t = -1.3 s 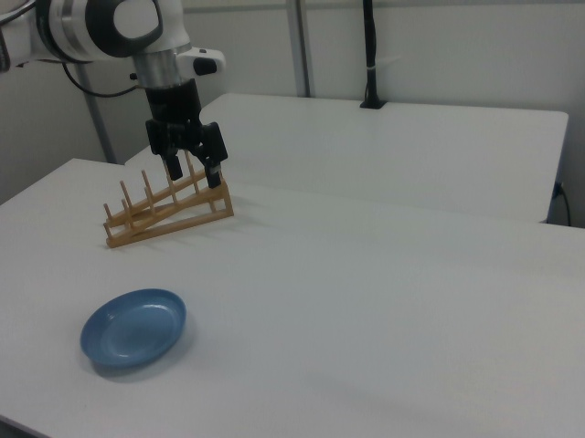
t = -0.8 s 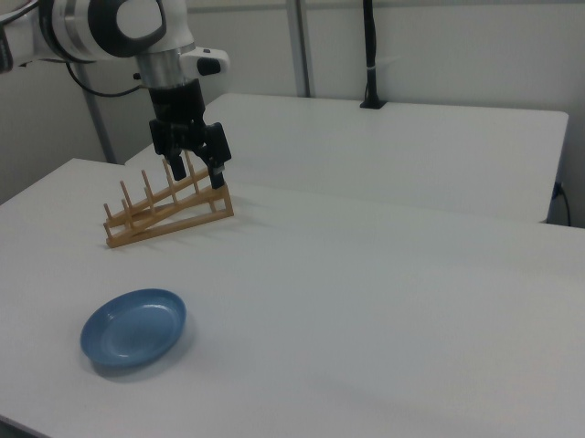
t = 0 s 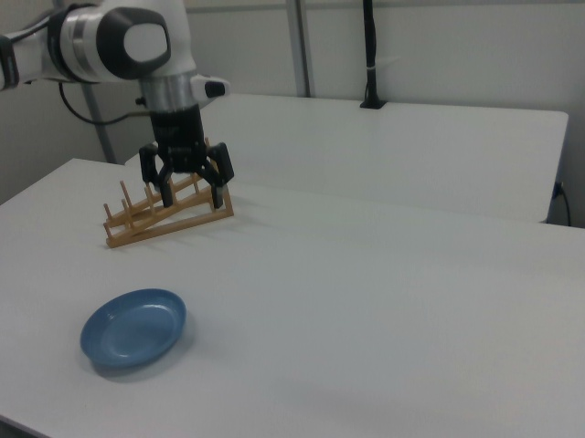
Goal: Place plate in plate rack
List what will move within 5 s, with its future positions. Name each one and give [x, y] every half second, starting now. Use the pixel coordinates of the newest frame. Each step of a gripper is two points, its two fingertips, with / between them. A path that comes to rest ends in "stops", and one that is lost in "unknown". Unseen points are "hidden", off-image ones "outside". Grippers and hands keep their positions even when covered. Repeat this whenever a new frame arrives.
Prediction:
blue plate: [133, 328] [133, 328] [133, 328] [132, 330] [130, 332] [133, 332] [137, 285] [142, 207] [146, 152] [147, 126] [148, 129]
gripper: [215, 204]/[171, 202] [212, 261]/[166, 266] [198, 308]/[167, 312] [185, 318]/[179, 319] [188, 322]/[175, 323] [183, 322]/[180, 323] [195, 270]/[193, 270] [189, 170]/[187, 170] [172, 134]/[170, 134] [159, 113]/[158, 113] [157, 127]/[156, 127]

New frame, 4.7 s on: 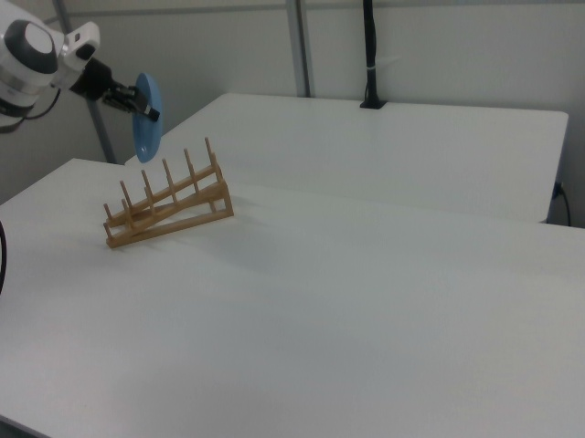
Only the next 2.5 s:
blue plate: [147, 118] [148, 134] [150, 150] [150, 165] [151, 174] [151, 174]
gripper: [156, 117]/[155, 117] [158, 131]/[157, 131] [154, 147]/[154, 148] [153, 163]/[149, 164] [148, 142]/[132, 143] [137, 136]/[116, 135]

